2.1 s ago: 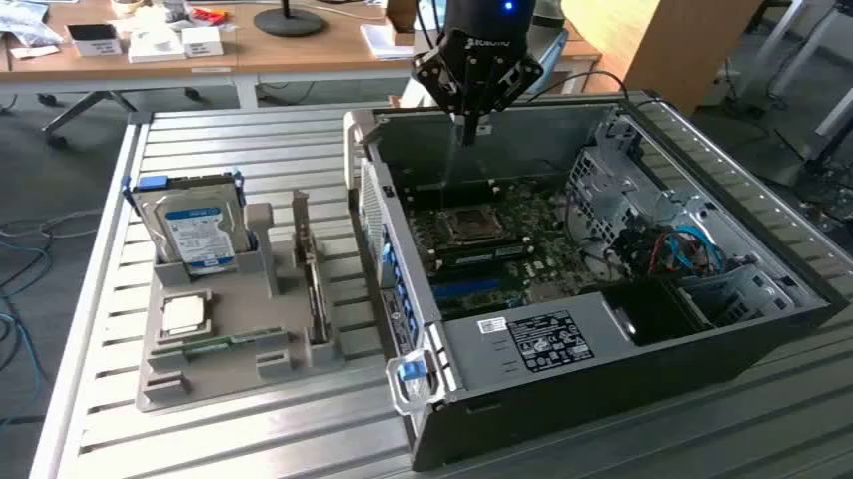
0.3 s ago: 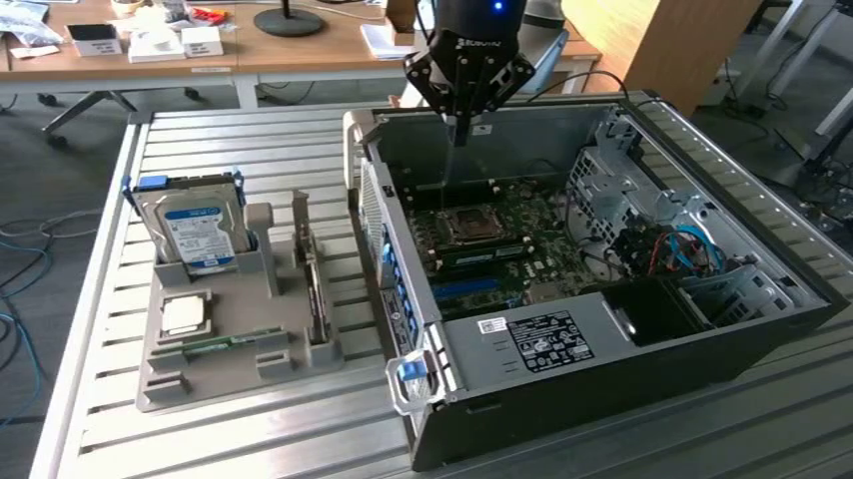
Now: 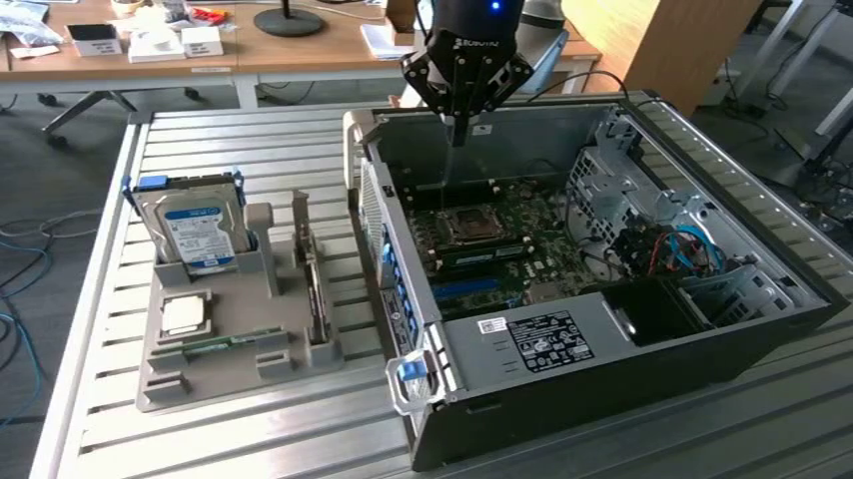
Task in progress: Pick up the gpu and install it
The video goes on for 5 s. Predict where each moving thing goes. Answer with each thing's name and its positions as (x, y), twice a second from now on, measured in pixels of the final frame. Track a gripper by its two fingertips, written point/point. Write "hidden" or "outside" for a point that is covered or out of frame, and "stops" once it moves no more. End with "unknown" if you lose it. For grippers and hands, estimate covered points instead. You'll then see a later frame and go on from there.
gripper: (454, 140)/(453, 140) (454, 140)/(453, 141) (453, 141)/(453, 141) (451, 141)/(451, 141) (446, 141)/(446, 141) (440, 142)/(439, 142) (433, 142)/(433, 142) (427, 143)/(426, 143) (420, 143)/(419, 144) (412, 144)/(412, 144) (404, 145)/(404, 145)

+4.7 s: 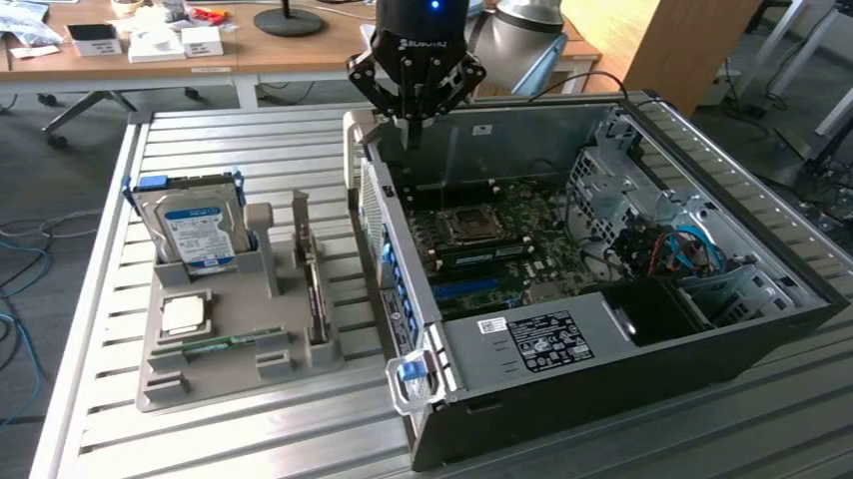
gripper: (409, 144)/(409, 144) (401, 145)/(400, 145) (390, 146)/(389, 146) (379, 147)/(378, 147) (366, 148)/(366, 148) (354, 149)/(354, 149) (345, 150)/(344, 150) (335, 151)/(335, 151) (326, 152)/(326, 152) (318, 152)/(318, 152) (310, 153)/(309, 153)

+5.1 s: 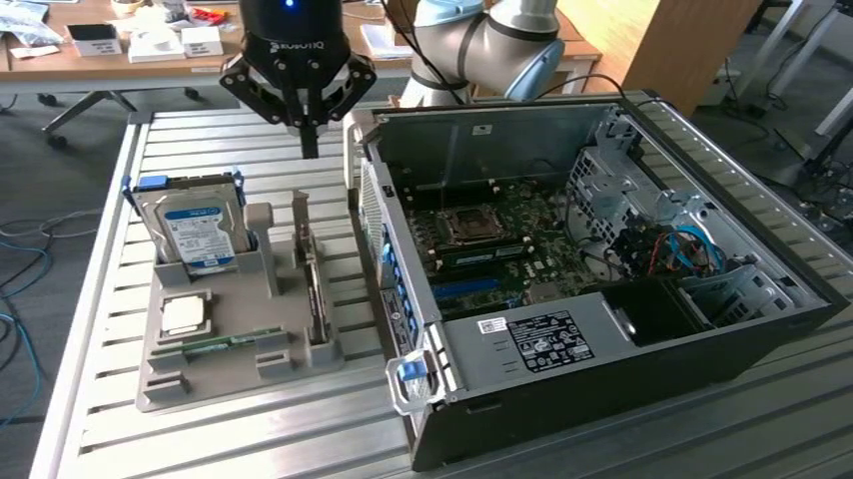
gripper: (309, 153)/(308, 153) (302, 154)/(301, 154) (292, 155)/(291, 155) (280, 156)/(279, 156) (276, 156)/(275, 156) (278, 156)/(277, 156) (280, 159)/(279, 159) (281, 167)/(280, 167) (282, 172)/(281, 172) stops

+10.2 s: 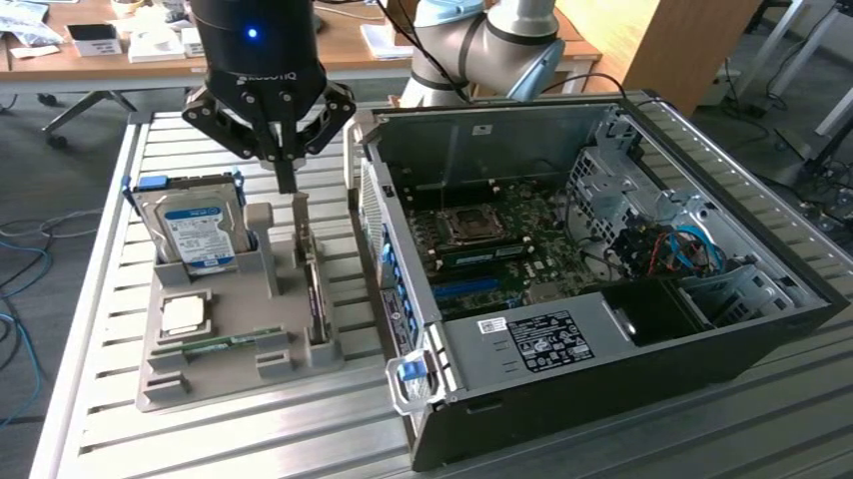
gripper: (288, 187)/(287, 187) (288, 190)/(287, 190) (288, 192)/(288, 192) (288, 192)/(288, 192) (288, 192)/(288, 192) (288, 192)/(288, 192) (296, 192)/(280, 193) (306, 191)/(269, 193) stops

